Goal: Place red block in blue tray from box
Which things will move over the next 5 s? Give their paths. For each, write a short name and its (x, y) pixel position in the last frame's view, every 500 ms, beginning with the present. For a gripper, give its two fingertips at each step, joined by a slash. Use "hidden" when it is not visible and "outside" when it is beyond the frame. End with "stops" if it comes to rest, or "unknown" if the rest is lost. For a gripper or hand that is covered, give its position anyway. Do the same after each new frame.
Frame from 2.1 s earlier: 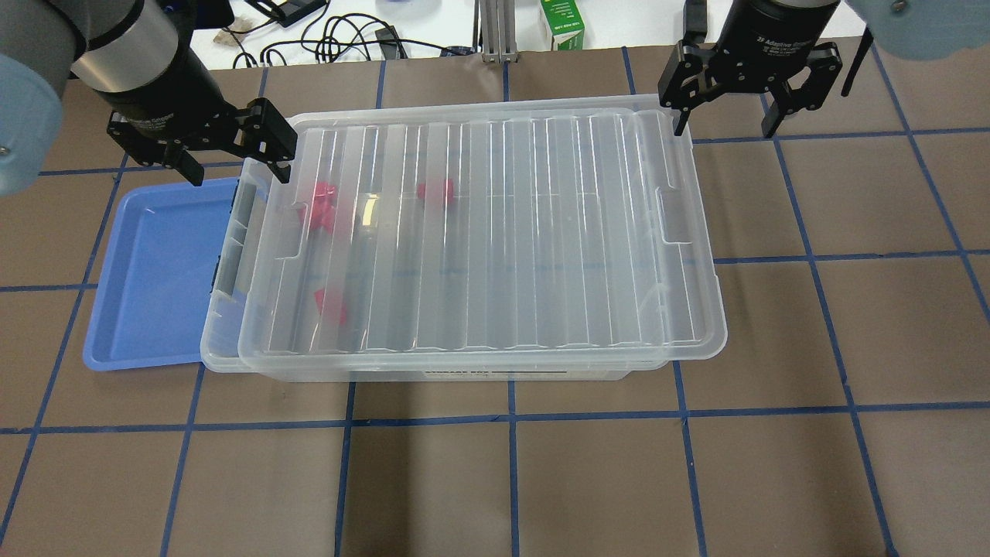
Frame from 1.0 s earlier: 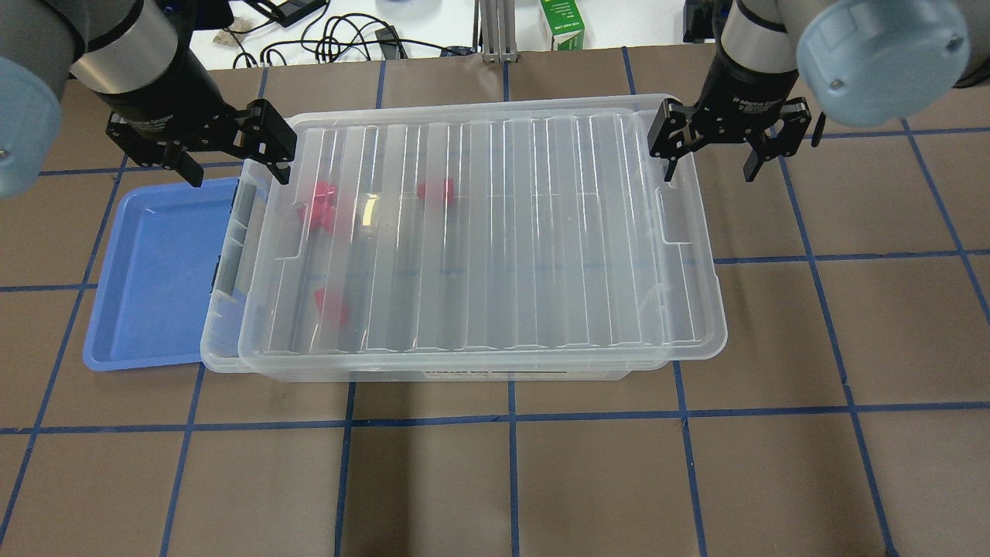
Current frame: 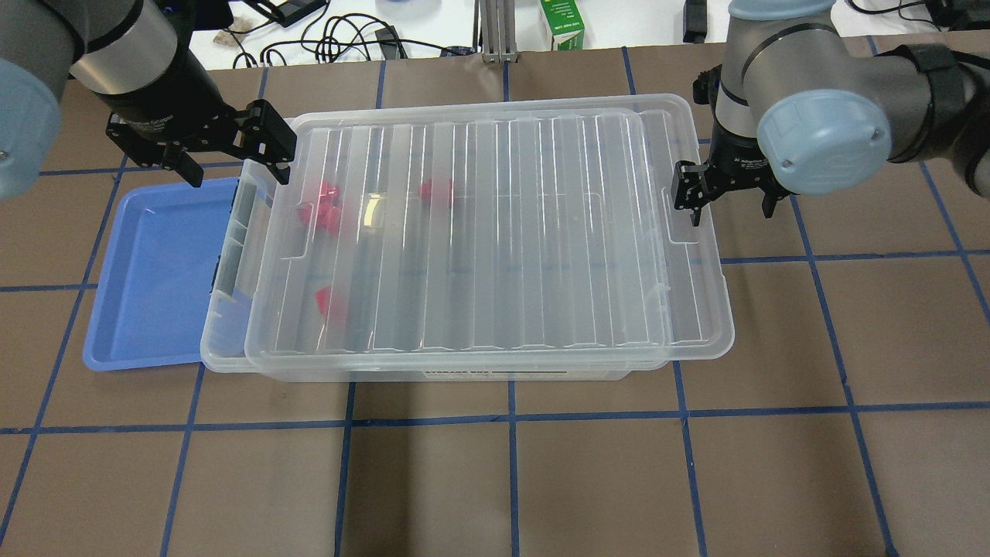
clear plastic lid: (489, 231) (524, 227) (584, 226) (611, 226) stops
robot's left gripper: (204, 180)/(283, 177) (204, 180)/(283, 177) (203, 180)/(283, 177) (203, 180)/(283, 177) (211, 185)/(289, 180) (243, 205)/(314, 195) (281, 252)/(342, 234) (297, 287)/(354, 265) (309, 307)/(363, 286) stops
robot's right gripper: (700, 218)/(766, 211) (732, 213)/(801, 208) (792, 209)/(864, 204) (824, 210)/(898, 204) (830, 200)/(910, 193) (767, 150)/(850, 136) (716, 143)/(802, 135) (708, 142)/(793, 137) stops

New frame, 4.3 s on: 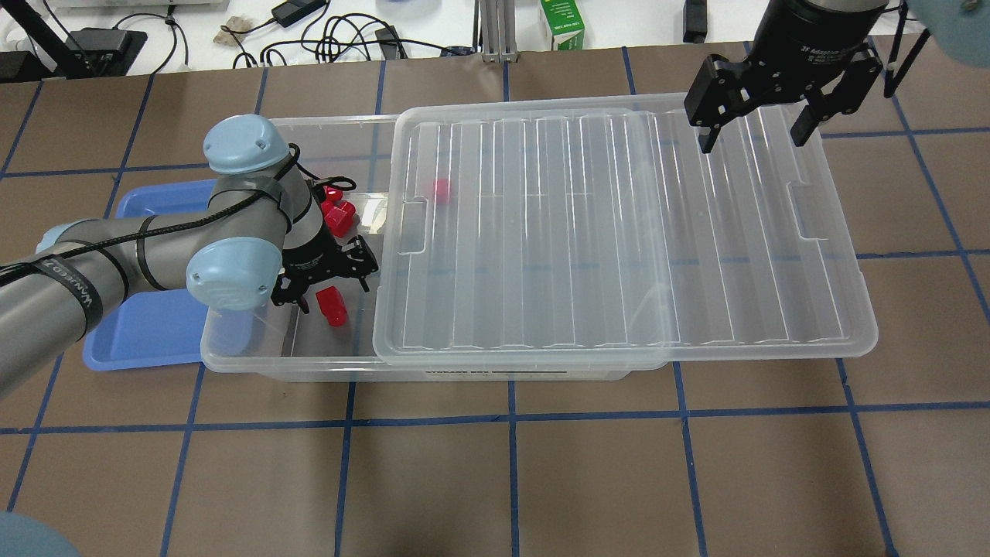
red block: (331, 305) (332, 305) (333, 305) (331, 295) (319, 253) (299, 209) (248, 172) (181, 194) (169, 235) (161, 270) (169, 273)
robot's left gripper: (311, 309)/(364, 290) (312, 307)/(365, 289) (314, 314)/(364, 297) (328, 307)/(348, 302) (321, 272)/(341, 268) (300, 213)/(323, 208) (247, 172)/(271, 167) (169, 196)/(189, 192) (165, 245)/(182, 242) (156, 274)/(175, 271) (146, 239)/(196, 235)
robot's right gripper: (708, 145)/(793, 140) (708, 146)/(792, 140) (708, 144)/(793, 139) (709, 140)/(795, 134) (712, 137)/(797, 131) (713, 135)/(799, 129) (713, 138)/(798, 132) (712, 139)/(797, 133) (714, 142)/(799, 136) (759, 140)/(843, 132) (867, 169)/(943, 158)

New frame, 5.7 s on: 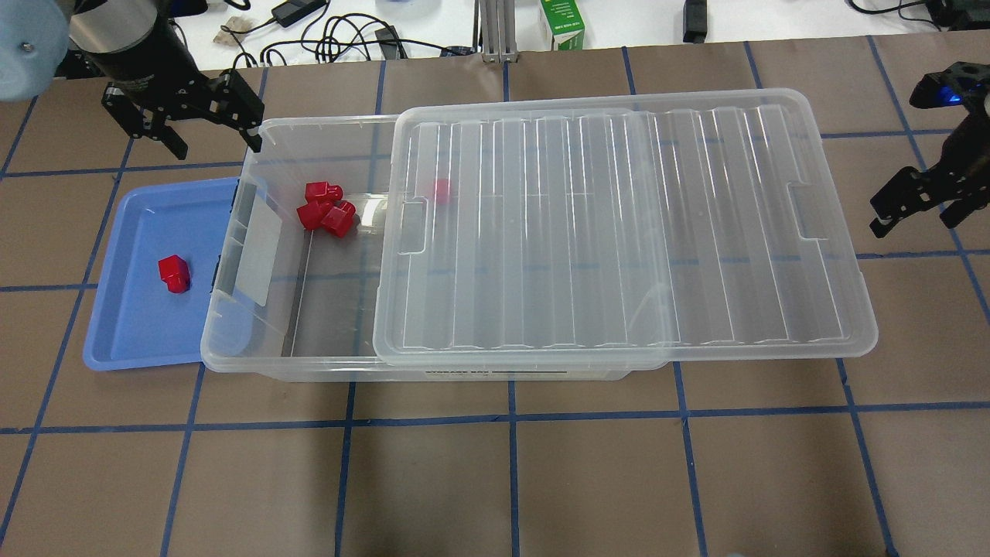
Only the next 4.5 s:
clear plastic lid: (619, 226) (619, 226) (579, 226) (534, 227) (502, 228) (490, 228) (477, 229) stops
robot's left gripper: (186, 156)/(254, 149) (237, 170)/(314, 170) (225, 181)/(303, 181) (222, 182)/(301, 181) (221, 181)/(300, 181) (220, 181)/(299, 180) (215, 174)/(295, 174) stops
robot's right gripper: (881, 228)/(948, 220) (866, 229)/(931, 225) (822, 216)/(888, 212) (761, 212)/(828, 210) (707, 208)/(774, 207) (716, 184)/(786, 183) (695, 144)/(776, 148) (679, 149)/(762, 154) stops

